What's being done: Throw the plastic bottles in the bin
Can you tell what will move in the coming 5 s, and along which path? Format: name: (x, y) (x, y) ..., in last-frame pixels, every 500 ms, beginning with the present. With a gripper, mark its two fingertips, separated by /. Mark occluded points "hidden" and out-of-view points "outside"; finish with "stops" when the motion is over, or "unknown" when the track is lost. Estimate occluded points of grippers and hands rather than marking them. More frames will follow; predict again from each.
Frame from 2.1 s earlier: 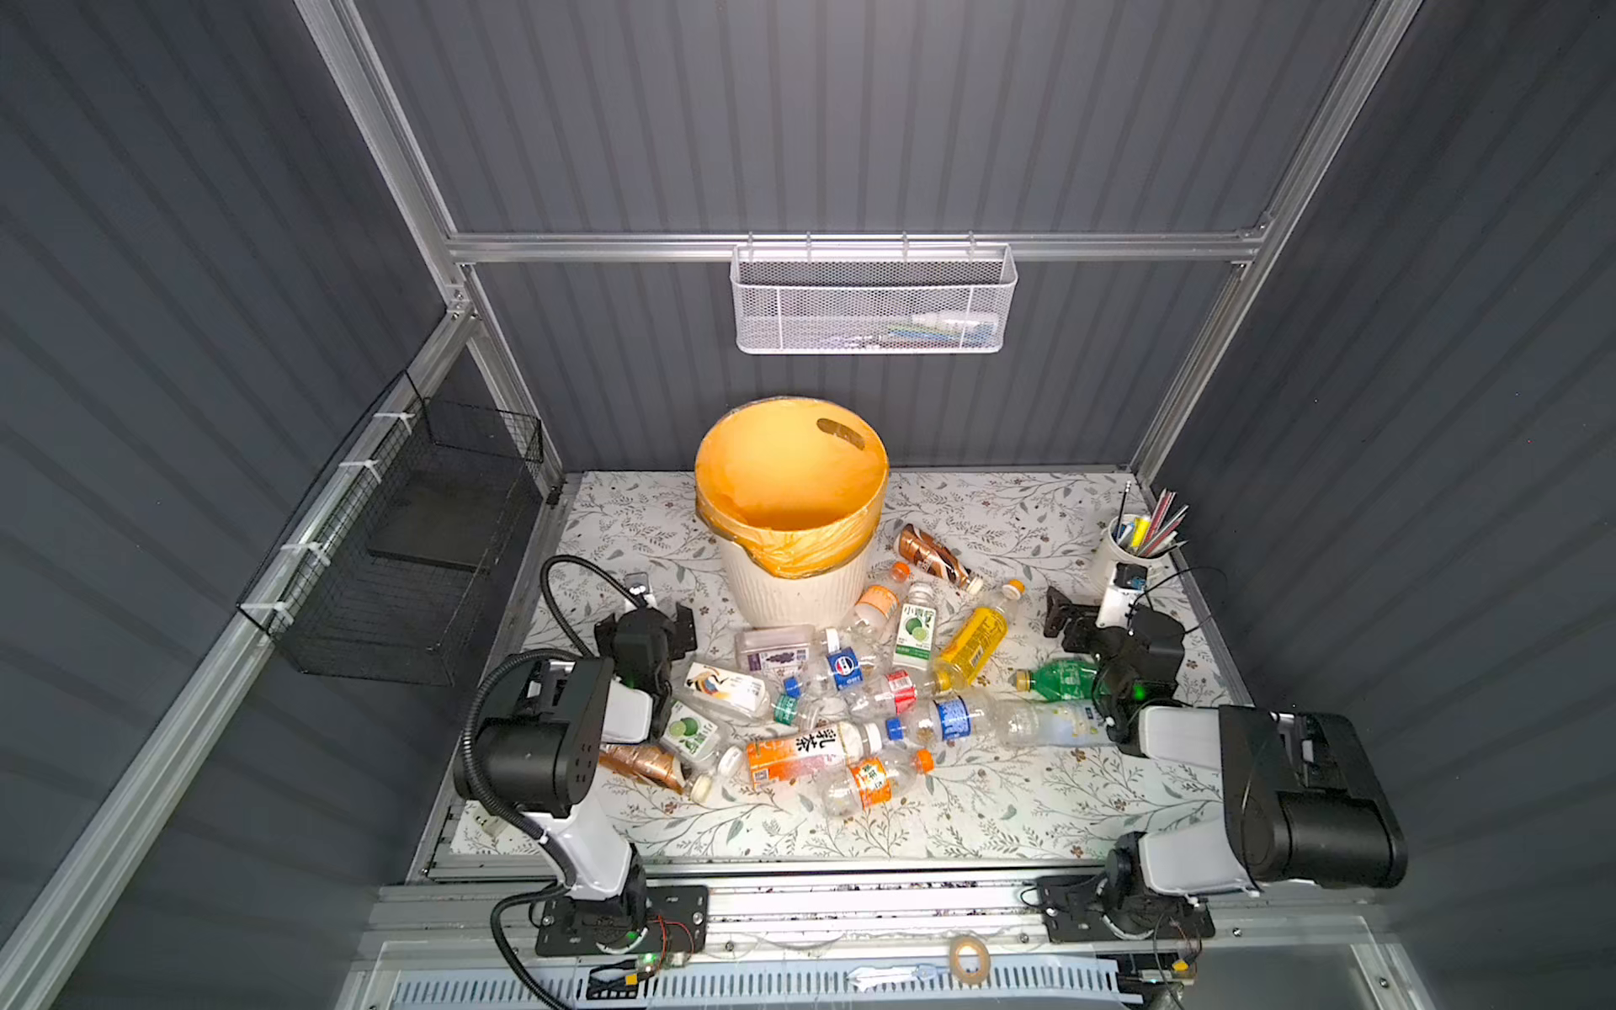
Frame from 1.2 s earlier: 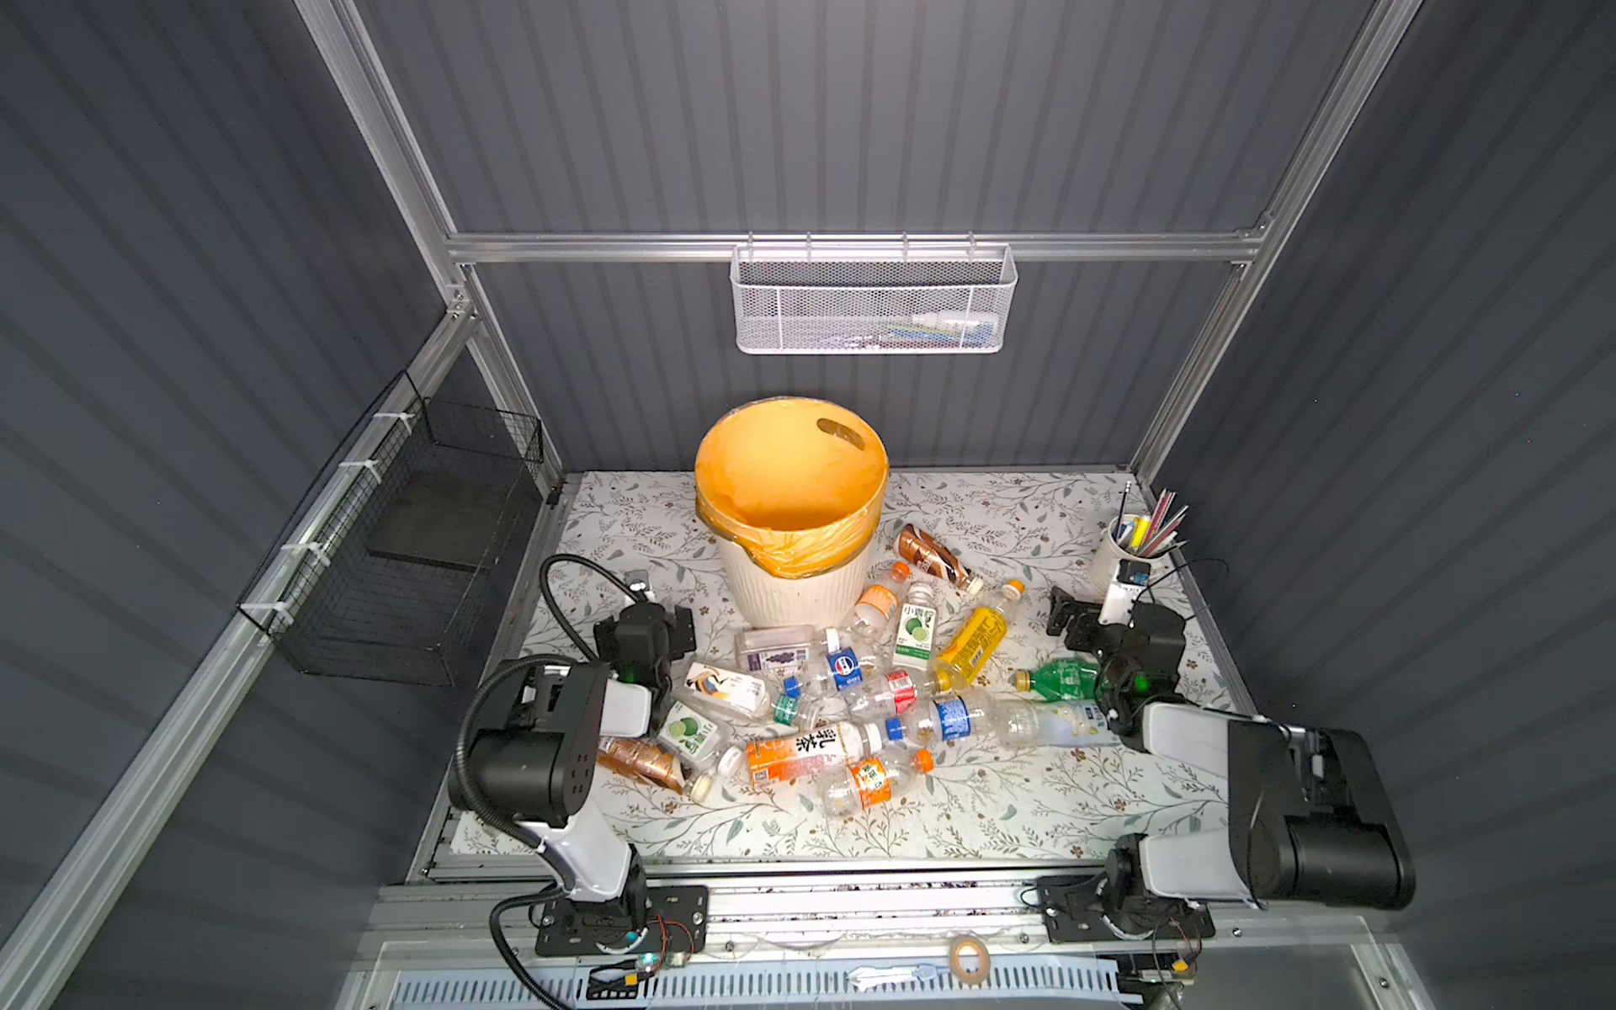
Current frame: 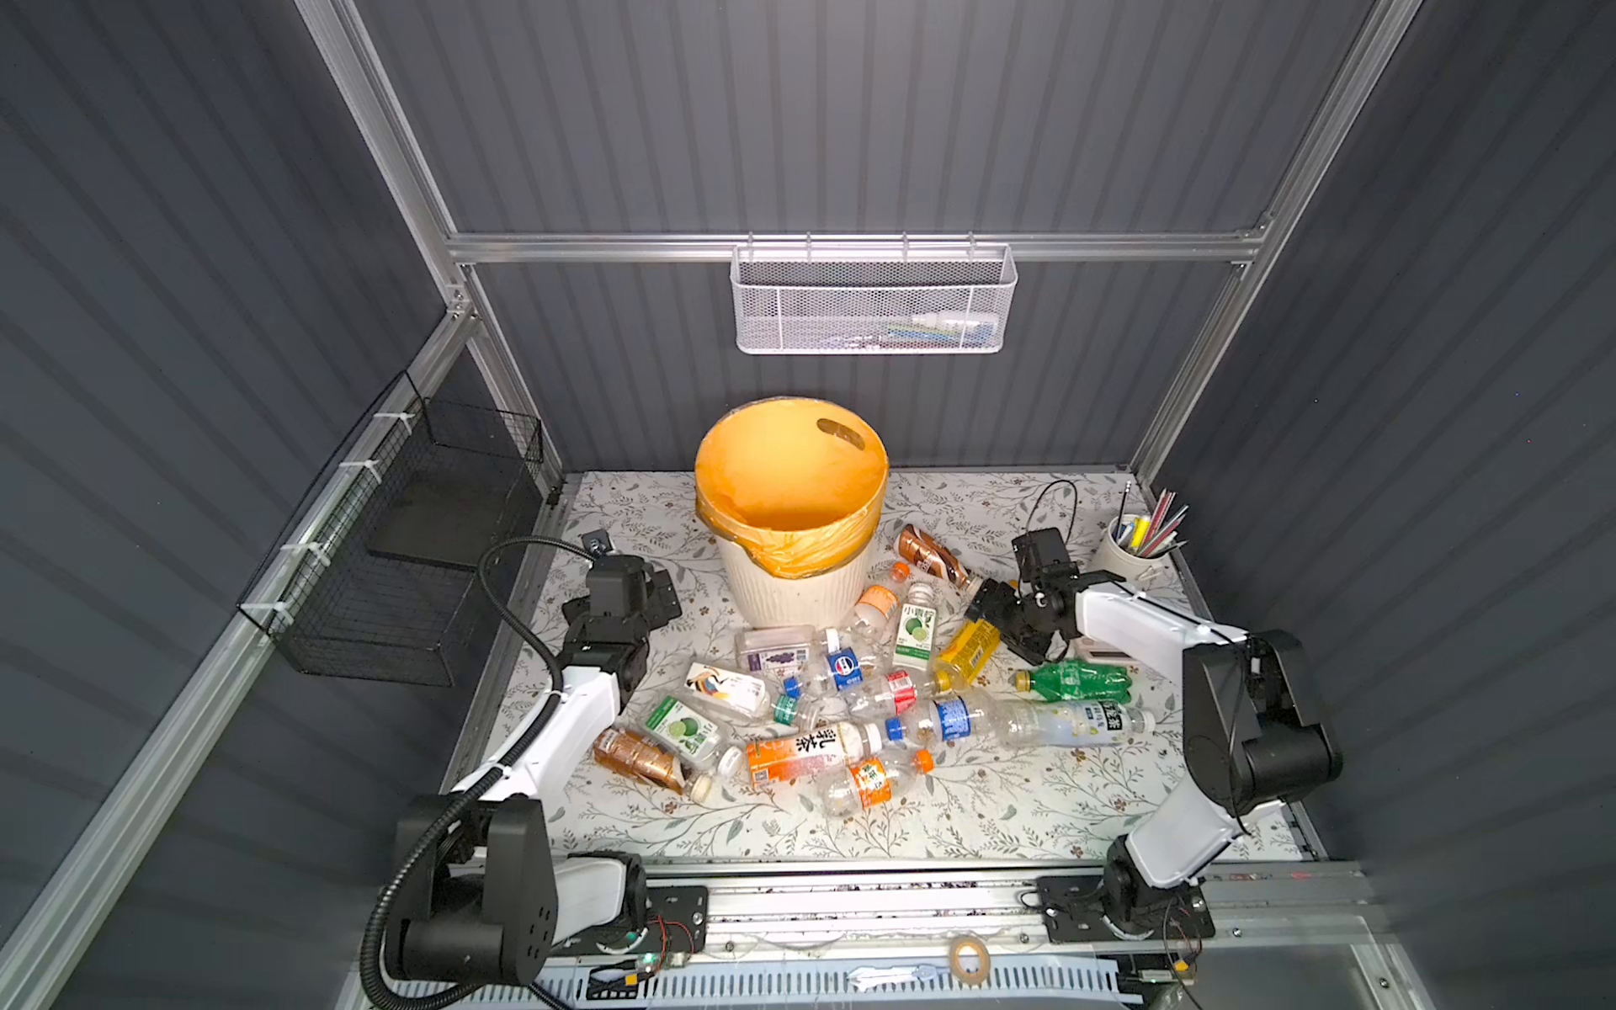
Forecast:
yellow drink bottle: (975, 639) (973, 639) (991, 605) (1007, 477) (997, 366) hidden hidden hidden hidden hidden hidden
large clear bottle: (1068, 725) (1068, 725) (1068, 725) (1068, 725) (1068, 725) (1068, 725) (1068, 725) (1068, 725) (1068, 725) (1093, 727) (1105, 627)
left gripper: (568, 601)/(662, 571) (568, 603)/(662, 572) (566, 605)/(659, 573) (562, 615)/(654, 577) (559, 631)/(650, 585) (557, 641)/(648, 589) (564, 645)/(658, 594) (586, 641)/(687, 603) (596, 634)/(697, 601) (594, 635)/(696, 601) (586, 644)/(690, 605)
right gripper: (1002, 644)/(972, 603) (997, 641)/(969, 607) (1012, 609)/(986, 578) (1027, 493)/(1000, 457) (1010, 419)/(987, 380) (1001, 484)/(986, 449) (1019, 565)/(1006, 532) (1081, 672)/(1058, 636) (1086, 750)/(1068, 692) (1096, 757)/(1077, 704) (1099, 665)/(1078, 617)

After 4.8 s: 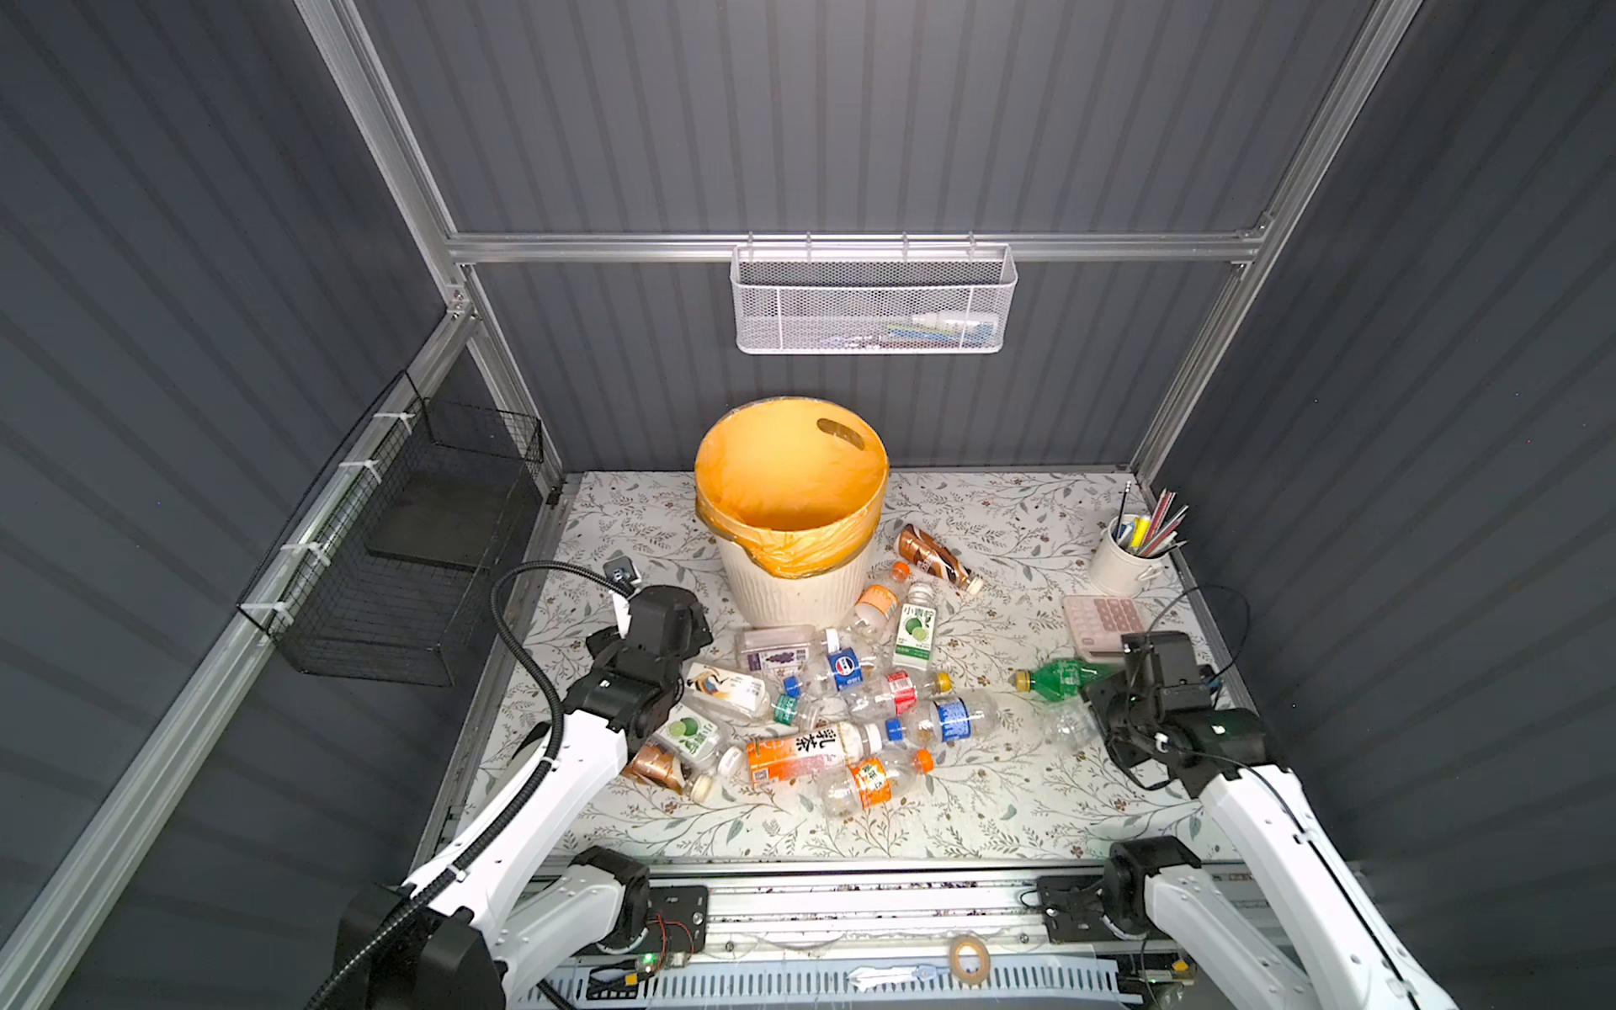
large clear bottle: (1116, 712) (1088, 500) (833, 401) (819, 469) (808, 523) stops
brown bottle with cream cap: (646, 763) (646, 763) (646, 763) (646, 763) (646, 763) (646, 763) (646, 763) (642, 765) (635, 750) (697, 653) (777, 536)
left gripper: (591, 636)/(694, 601) (578, 656)/(684, 611) (578, 656)/(689, 609) (577, 654)/(688, 617) (576, 654)/(689, 626) (593, 684)/(682, 659) (619, 783)/(662, 722) (625, 793)/(653, 737) (622, 782)/(650, 725) (672, 636)/(701, 598) (735, 455)/(767, 443)
right gripper: (1116, 742)/(1098, 689) (1073, 548)/(1048, 508) (846, 439)/(813, 404) (930, 509)/(910, 476) (1010, 576)/(1000, 543) (1033, 583)/(1023, 550) (1033, 586)/(1023, 553) (1030, 589)/(1020, 559) (1041, 590)/(1031, 562) (1060, 609)/(1047, 580) (1081, 632)/(1064, 602)

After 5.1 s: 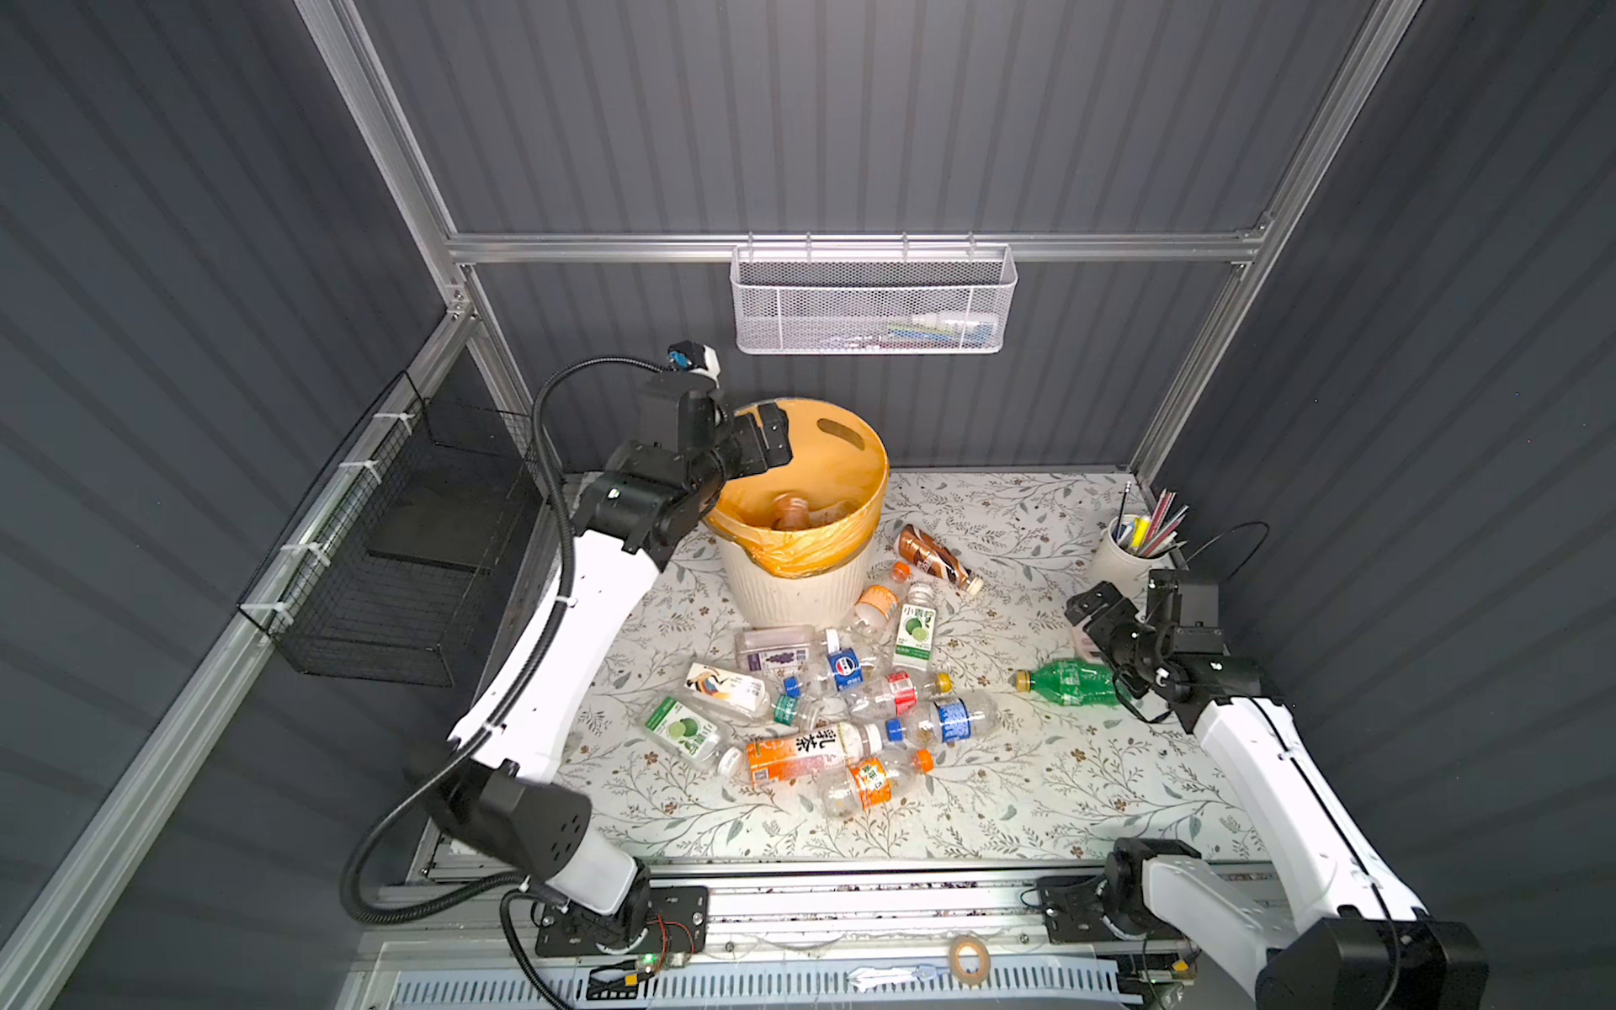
green soda bottle: (1076, 682) (1076, 682) (1076, 682) (1076, 682) (1068, 685) (1055, 690) (1043, 694) (1043, 697) (1053, 606) (952, 424) (778, 525)
left gripper: (747, 419)/(780, 412) (708, 484)/(737, 473) (693, 515)/(722, 503) (696, 522)/(726, 514) (696, 527)/(727, 519) (695, 530)/(726, 522) (694, 533)/(725, 525) (697, 535)/(727, 528) (677, 548)/(707, 535) (654, 568)/(689, 550) (656, 573)/(694, 558)
right gripper: (1086, 636)/(1068, 606) (1086, 676)/(1066, 640) (1083, 696)/(1061, 652) (1078, 702)/(1053, 650) (1070, 706)/(1042, 654) (1062, 709)/(1029, 661) (1053, 712)/(1015, 669) (1055, 712)/(1018, 672) (1063, 626)/(1035, 591) (967, 452)/(942, 412) (896, 457)/(886, 417)

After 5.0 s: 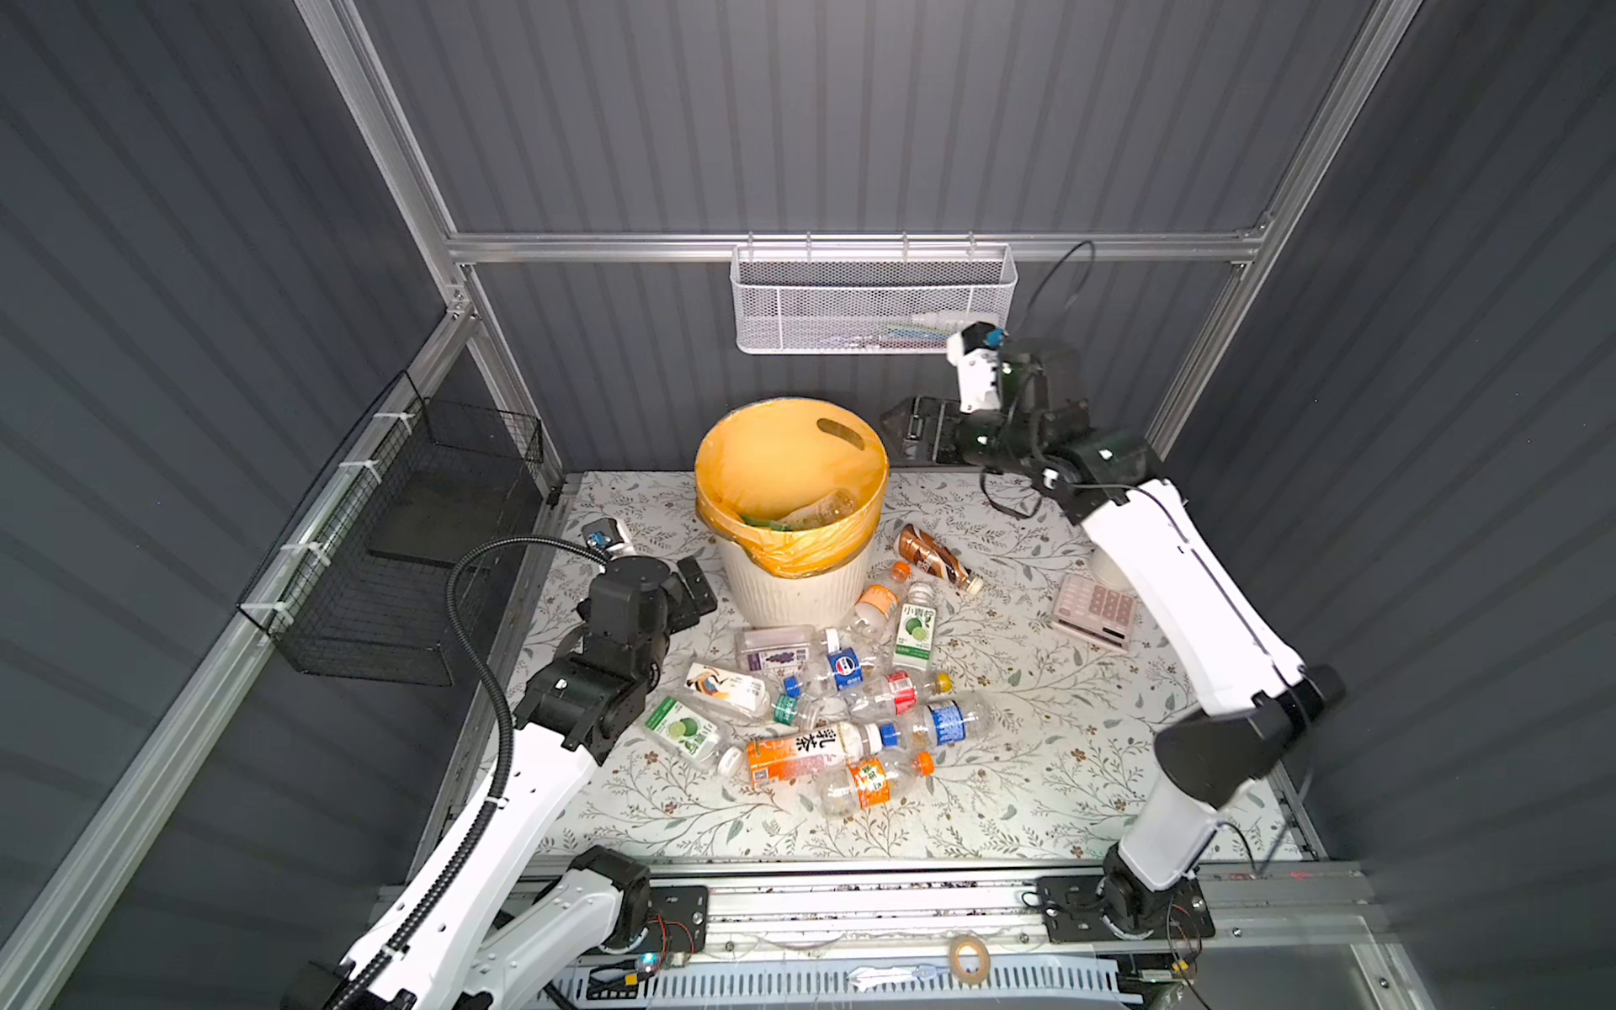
brown and white coffee bottle: (934, 558) (934, 558) (934, 558) (936, 558) (947, 541) (960, 469) (972, 396) (841, 417) hidden hidden hidden
left gripper: (656, 573)/(694, 558) (656, 576)/(694, 561) (659, 595)/(700, 585) (649, 604)/(692, 604) (649, 606)/(695, 608) (652, 605)/(696, 606) (654, 603)/(697, 603) (651, 613)/(694, 611) (651, 633)/(696, 625) (686, 668)/(729, 642) (706, 692)/(745, 653)
right gripper: (896, 457)/(886, 417) (970, 558)/(967, 518) (944, 567)/(938, 530) (923, 563)/(927, 529) (931, 549)/(950, 523) (953, 493)/(952, 461) (975, 437)/(954, 399) (893, 451)/(869, 414) (978, 503)/(958, 464) (1004, 546)/(988, 513) (1016, 564)/(1001, 533)

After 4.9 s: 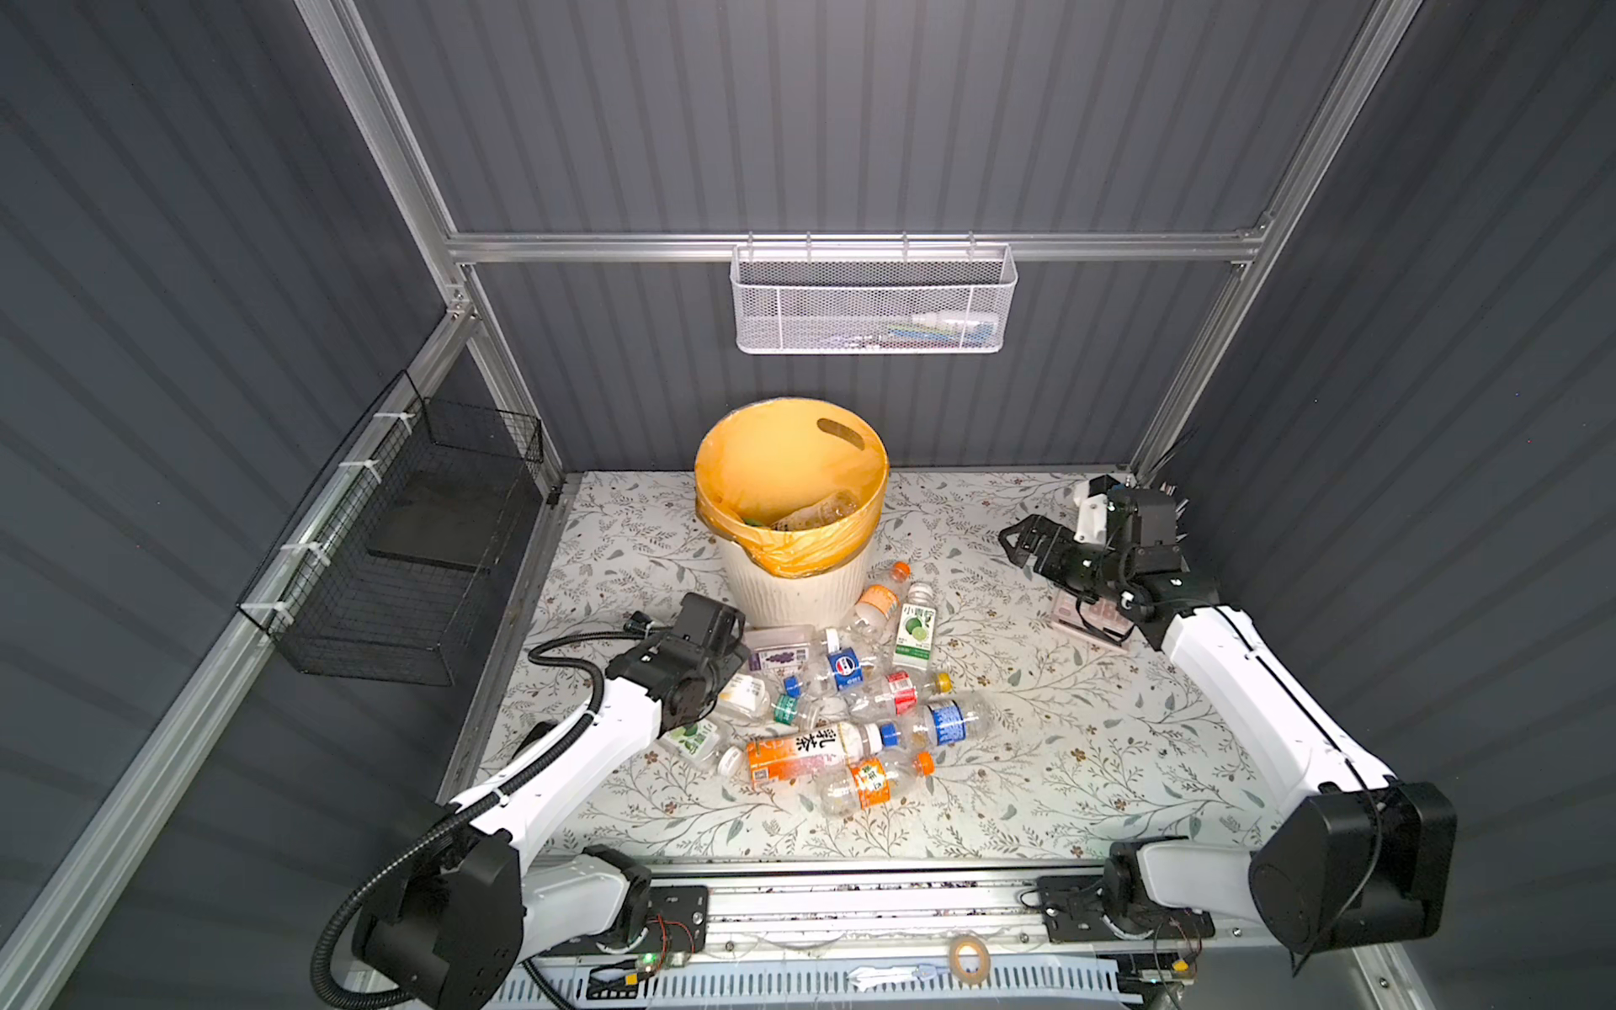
white-label tea bottle: (727, 689) (727, 689) (727, 689) (730, 692) (730, 694) (714, 641) (721, 463) (778, 485) (770, 510) stops
left gripper: (704, 689)/(745, 651) (712, 704)/(747, 661) (715, 710)/(750, 667) (717, 712)/(750, 669) (715, 712)/(747, 672) (698, 661)/(734, 621) (704, 481)/(744, 457) (763, 396)/(798, 389) (720, 454)/(752, 442) (717, 528)/(750, 520) (829, 708)/(851, 668)
right gripper: (1015, 563)/(1000, 533) (1020, 565)/(1005, 535) (1023, 571)/(1007, 538) (1023, 571)/(1007, 538) (1025, 576)/(1010, 543) (1030, 579)/(1015, 550) (1041, 586)/(1026, 557) (1055, 588)/(1040, 558) (1053, 614)/(1035, 586) (1033, 672)/(1010, 641) (1042, 667)/(1023, 637)

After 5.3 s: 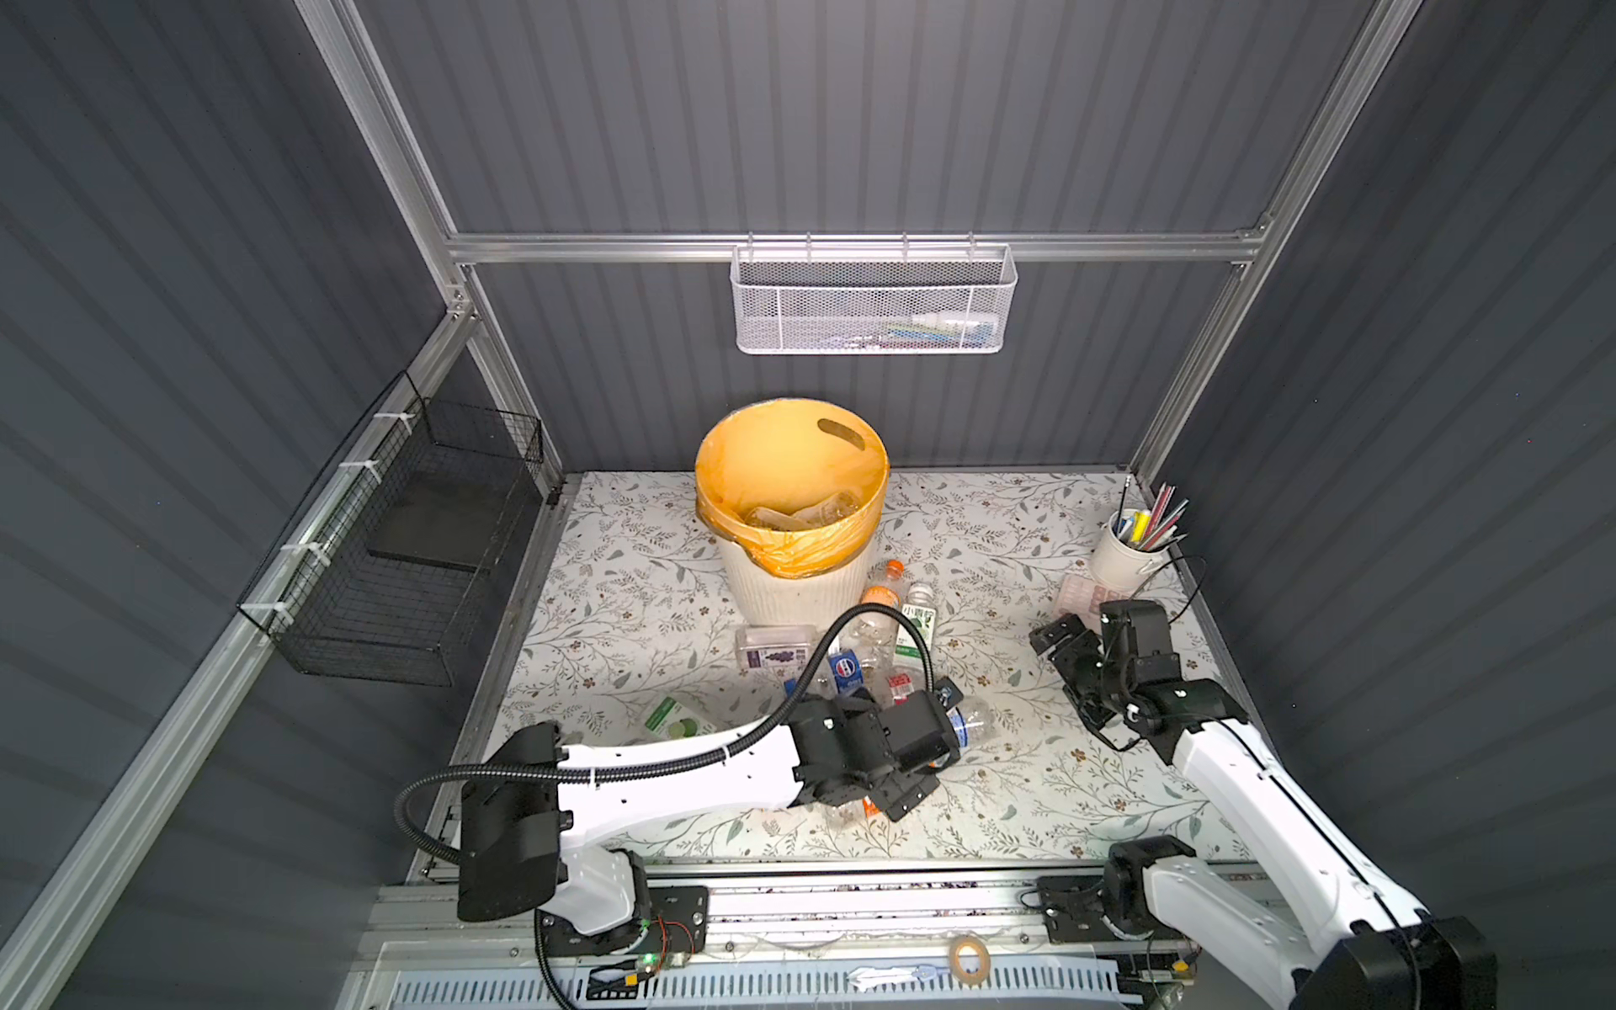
clear bottle with orange label and cap: (874, 790) hidden hidden hidden hidden hidden (788, 490) stops
blue-label water bottle: (939, 730) (939, 730) (939, 730) (939, 730) (939, 730) (939, 730) (939, 730) (939, 730) (939, 736) (962, 727) (985, 715)
left gripper: (896, 816)/(912, 757) (882, 842)/(876, 775) (879, 843)/(870, 775) (899, 786)/(882, 730) (894, 613)/(889, 579) (843, 482)/(871, 480) (773, 523)/(803, 515) (742, 561)/(774, 553) (716, 580)/(750, 571) (699, 587)/(736, 578) (692, 591)/(730, 583)
right gripper: (1048, 664)/(1030, 634) (1054, 667)/(1033, 634) (1056, 669)/(1037, 636) (1057, 667)/(1039, 634) (1052, 658)/(1032, 625) (1045, 651)/(1028, 619) (1033, 687)/(1007, 656) (988, 734)/(968, 687) (964, 759)/(947, 704) (982, 749)/(966, 697) (1005, 735)/(987, 687)

